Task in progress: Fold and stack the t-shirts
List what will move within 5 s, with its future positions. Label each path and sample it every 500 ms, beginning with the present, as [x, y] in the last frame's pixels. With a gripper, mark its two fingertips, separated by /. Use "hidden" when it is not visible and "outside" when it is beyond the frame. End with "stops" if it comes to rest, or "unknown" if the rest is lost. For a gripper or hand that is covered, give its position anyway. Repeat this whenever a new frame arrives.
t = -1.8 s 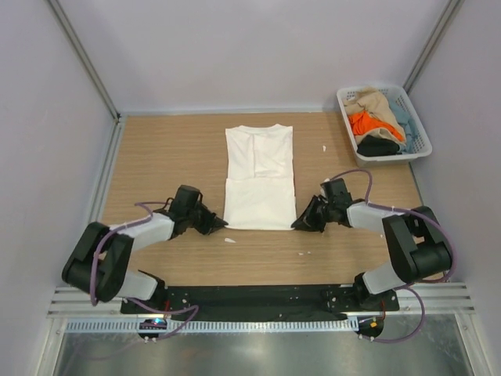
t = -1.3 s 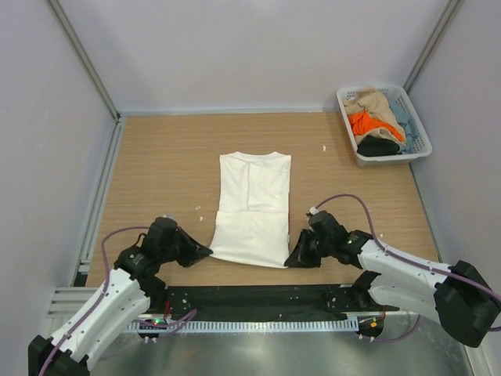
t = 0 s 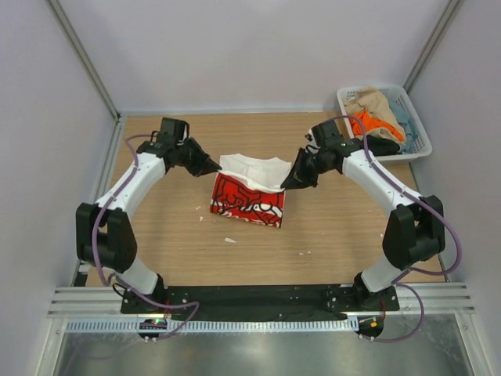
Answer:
white t-shirt with red Coca-Cola print: [250, 190] [254, 180] [257, 166] [263, 156] [263, 154] [263, 154] [263, 164] [256, 184] [249, 201] stops
robot's left gripper: [220, 168]/[220, 168] [228, 145]/[228, 145] [237, 128]/[237, 128] [244, 122]/[244, 122] [236, 112]/[240, 108] [239, 137]/[242, 134] [232, 165]/[237, 163] [231, 176]/[238, 174] [267, 196]/[275, 200] [268, 201]/[275, 208] [267, 204]/[271, 208]
robot's right gripper: [283, 187]/[283, 187] [288, 167]/[288, 167] [291, 155]/[291, 155] [299, 146]/[299, 147] [294, 131]/[301, 139] [291, 124]/[294, 128] [282, 143]/[285, 145] [264, 214]/[270, 217] [304, 196]/[313, 206] [307, 210]/[316, 220] [305, 212]/[308, 215]

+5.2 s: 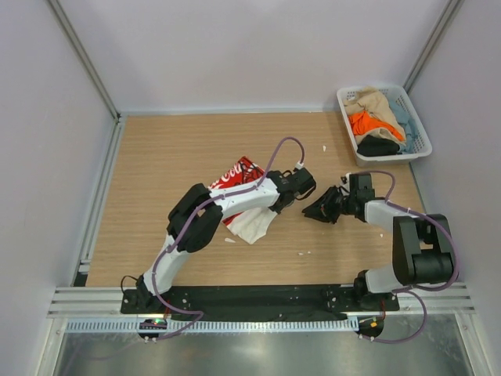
robot's left gripper: [268, 203]/[268, 203] [271, 198]/[271, 198] [271, 190]/[271, 190] [281, 186]/[281, 186] [282, 196]/[282, 196] [278, 206]/[287, 212] [263, 228]/[272, 235] [259, 227]/[267, 233] [261, 232]/[261, 232] [260, 227]/[260, 227] [260, 226]/[260, 226]
robot's right gripper: [303, 211]/[305, 214] [284, 209]/[284, 209] [274, 195]/[274, 195] [273, 195]/[273, 195] [286, 193]/[286, 193] [304, 181]/[309, 188] [299, 179]/[306, 190] [304, 205]/[304, 206] [284, 219]/[284, 219] [271, 223]/[271, 223] [266, 227]/[266, 227]

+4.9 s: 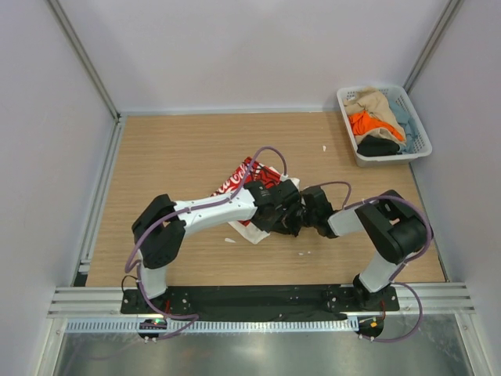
robot's left gripper: [260, 225]/[260, 225] [259, 234]/[259, 234] [259, 239]/[259, 239] [260, 240]/[265, 244] [265, 214]/[265, 214] [278, 226]/[278, 226] [272, 238]/[272, 238] [265, 242]/[265, 242] [257, 228]/[257, 228] [237, 191]/[237, 191] [228, 201]/[228, 201]
robot's right gripper: [267, 228]/[267, 228] [265, 225]/[265, 225] [265, 225]/[265, 225] [289, 218]/[289, 219] [291, 188]/[291, 188] [277, 205]/[277, 205] [286, 195]/[286, 195] [284, 194]/[284, 194] [286, 188]/[286, 188] [243, 166]/[243, 166] [231, 178]/[231, 178]

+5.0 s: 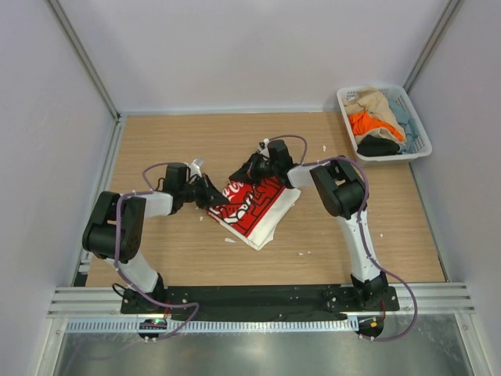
white t-shirt with red Coca-Cola print: [253, 206] [253, 206] [253, 206] [253, 206] [253, 206] [243, 193] [246, 192] [252, 194] [258, 196] stops
robot's left gripper: [229, 201]/[229, 201] [217, 212]/[217, 212] [204, 193]/[204, 193] [207, 190]/[207, 190] [196, 186]/[197, 186] [186, 200]/[190, 198] [207, 206]/[208, 206] [243, 225]/[243, 225] [269, 204]/[269, 204] [275, 193]/[275, 193] [274, 196]/[274, 196]
robot's right gripper: [231, 178]/[231, 178] [237, 168]/[237, 168] [243, 156]/[243, 156] [268, 175]/[269, 175] [297, 215]/[297, 215] [279, 182]/[279, 182] [288, 154]/[289, 154] [310, 185]/[311, 185] [295, 202]/[296, 202] [269, 221]/[269, 221] [266, 232]/[266, 232]

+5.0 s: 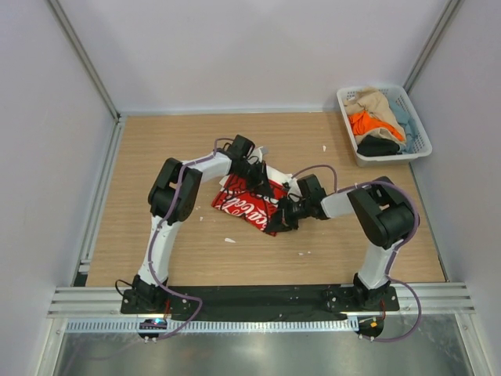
white t-shirt with red Coca-Cola print: [258, 197] [257, 197] [257, 197] [256, 197] [255, 197] [254, 196] [250, 194] [247, 193] [236, 186] [180, 152] [158, 143]
robot's left gripper: [274, 196]/[274, 196] [272, 192]/[272, 192] [265, 222]/[265, 222] [256, 204]/[262, 203] [214, 171]/[223, 168] [217, 184]/[222, 183] [220, 182]/[230, 180] [237, 185]/[237, 185] [212, 173]/[212, 173] [157, 142]/[157, 142] [136, 137]/[136, 137]
robot's right gripper: [267, 232]/[267, 232] [278, 226]/[278, 226] [275, 222]/[275, 222] [290, 207]/[294, 210] [286, 186]/[295, 191] [287, 192]/[295, 196] [288, 200]/[297, 205] [297, 201]/[305, 206] stops

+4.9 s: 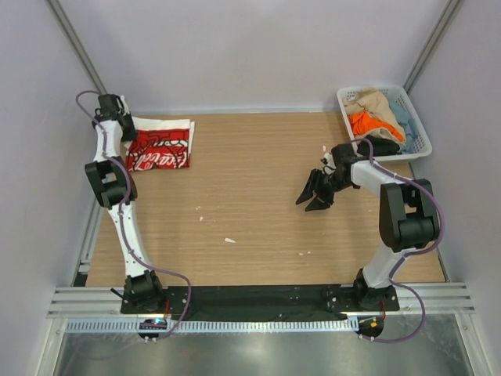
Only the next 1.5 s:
robot's left gripper: [137, 138]/[137, 138] [133, 138]/[133, 138] [124, 141]/[135, 137] [179, 138]/[191, 135]
robot's right gripper: [297, 203]/[305, 209] [295, 202]/[303, 208] [289, 203]/[298, 210] [300, 223]/[315, 231]

